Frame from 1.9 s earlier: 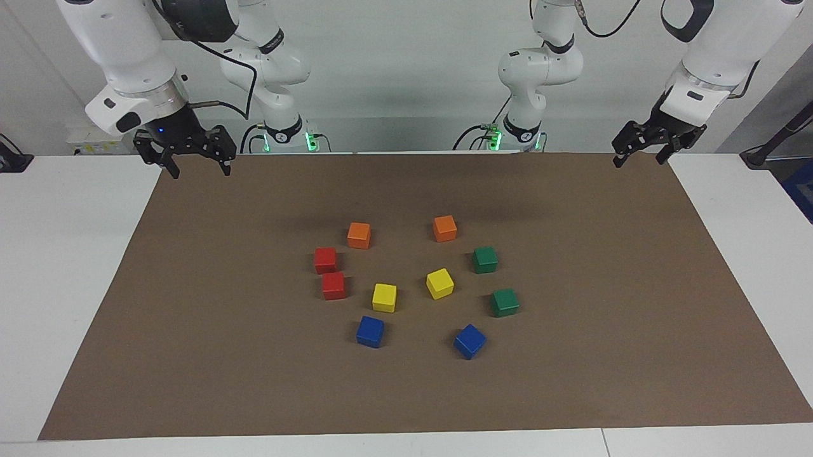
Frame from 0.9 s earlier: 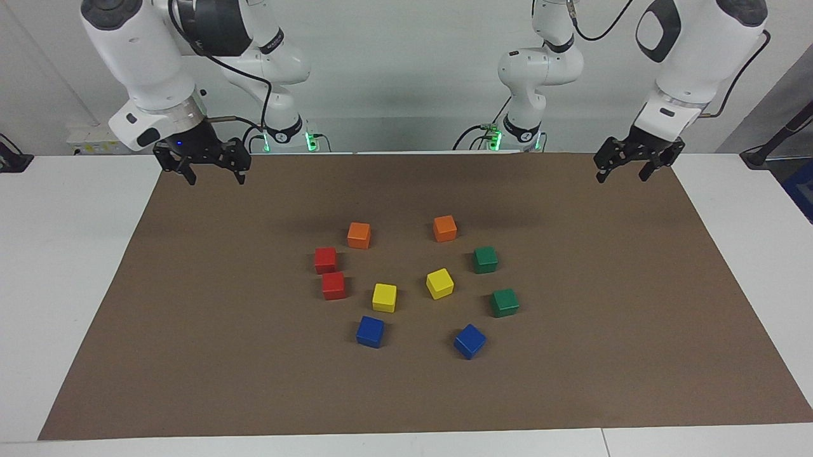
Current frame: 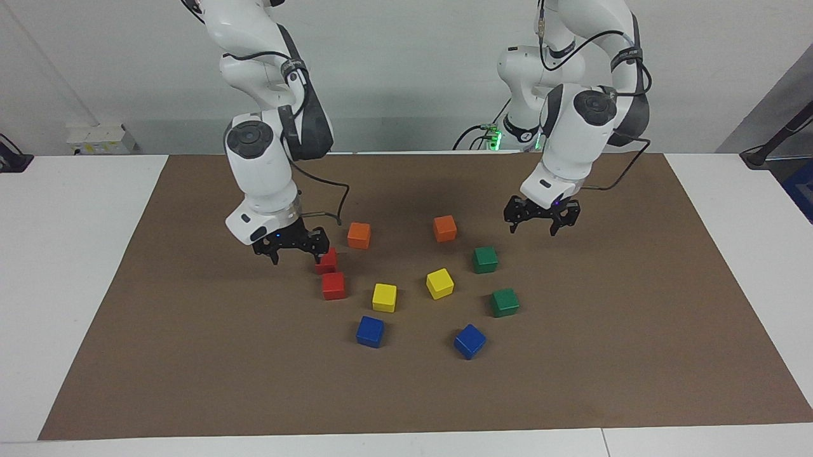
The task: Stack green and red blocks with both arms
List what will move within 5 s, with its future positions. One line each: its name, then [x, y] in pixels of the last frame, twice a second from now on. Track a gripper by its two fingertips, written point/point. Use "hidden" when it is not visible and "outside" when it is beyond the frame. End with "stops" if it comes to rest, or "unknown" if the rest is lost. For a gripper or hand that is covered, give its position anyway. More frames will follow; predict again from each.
red block: [325, 260] [325, 260] [325, 260] [325, 260] [325, 260] [324, 260] [283, 260] [223, 266] [207, 272] [210, 274] [212, 276]
green block: [485, 259] [485, 259] [485, 259] [485, 259] [486, 260] [553, 256] [618, 246] [634, 246] [630, 251] stops
robot's left gripper: [514, 231]/[551, 233] [483, 247]/[518, 249] [466, 254]/[499, 254] [466, 263]/[495, 262] [473, 266]/[491, 266] [542, 260]/[561, 259] [618, 251]/[637, 249] [621, 250]/[638, 247] [617, 257]/[635, 255] [618, 257]/[638, 257] [638, 246]/[675, 249]
robot's right gripper: [278, 262]/[317, 262] [296, 269]/[333, 268] [303, 263]/[339, 262] [303, 257]/[337, 257] [306, 256]/[340, 255] [312, 257]/[336, 256] [288, 253]/[310, 253] [199, 260]/[223, 258] [196, 268]/[218, 267] stops

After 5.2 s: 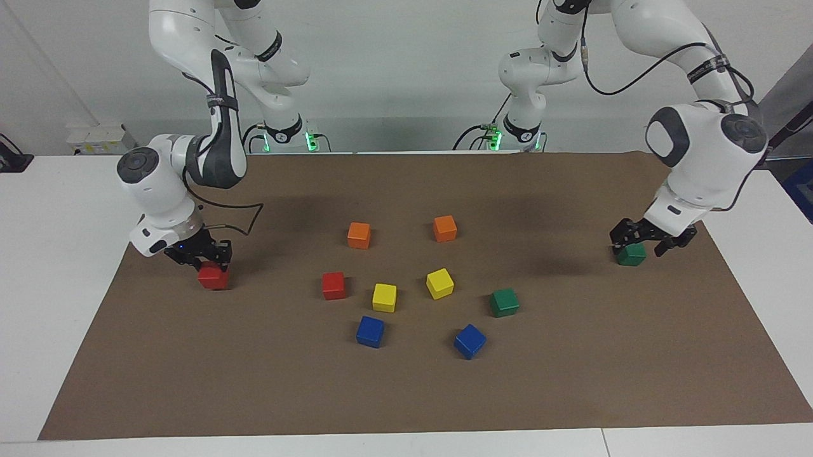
red block: [333, 286] [333, 286] [333, 286] [333, 286] [333, 286] [333, 286] [333, 286] [333, 286] [333, 286] [331, 286] [304, 282]
green block: [504, 302] [504, 302] [504, 302] [505, 302] [506, 302] [509, 301] [567, 282] [637, 255] [667, 237] [654, 241] [648, 244]
robot's left gripper: [618, 252]/[657, 253] [531, 270]/[567, 267] [501, 307]/[536, 303] [498, 315]/[532, 310] [492, 313]/[525, 308] [498, 313]/[518, 310] [546, 301]/[567, 298] [636, 256]/[659, 258] [653, 248]/[674, 250] [643, 250]/[664, 251] [636, 252]/[657, 254]
robot's right gripper: [202, 270]/[223, 269] [205, 272]/[225, 272] [206, 274]/[227, 273] [198, 271]/[232, 270] [178, 247]/[219, 245] [237, 235]/[280, 235] [298, 266]/[338, 264] [313, 280]/[351, 281] [315, 280]/[350, 283] [314, 282]/[348, 284] [314, 281]/[335, 283]

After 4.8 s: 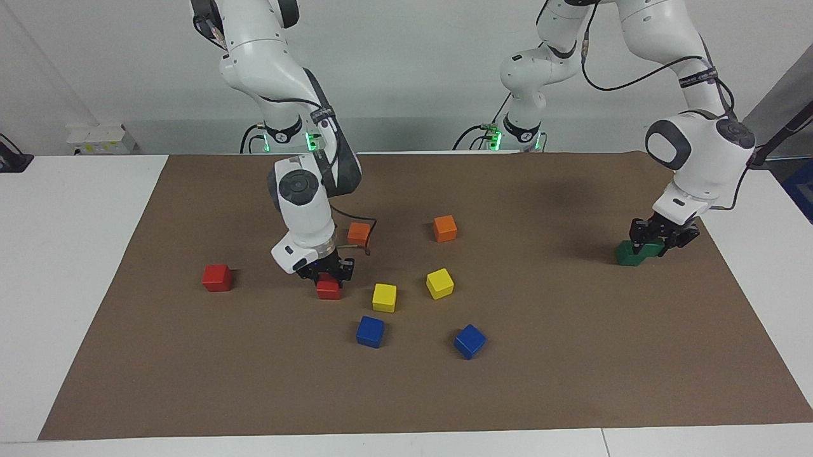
red block: [329, 286] [263, 276] [189, 267] [195, 267] [201, 268] [203, 268] stops
robot's left gripper: [637, 252]/[659, 254] [635, 253]/[655, 255] [634, 254]/[655, 255] [633, 254]/[656, 256] [627, 253]/[663, 256] [653, 242]/[693, 247] [652, 221]/[691, 221] [648, 181]/[687, 179] [634, 169]/[673, 168] stops
robot's right gripper: [319, 285]/[339, 286] [258, 275]/[282, 275] [175, 265]/[199, 263] [189, 267]/[212, 265] [193, 266]/[216, 264] [196, 269]/[218, 267] [200, 268]/[222, 267] [199, 268]/[221, 266] [190, 267]/[225, 265] [183, 262]/[222, 260] [180, 202]/[225, 198]

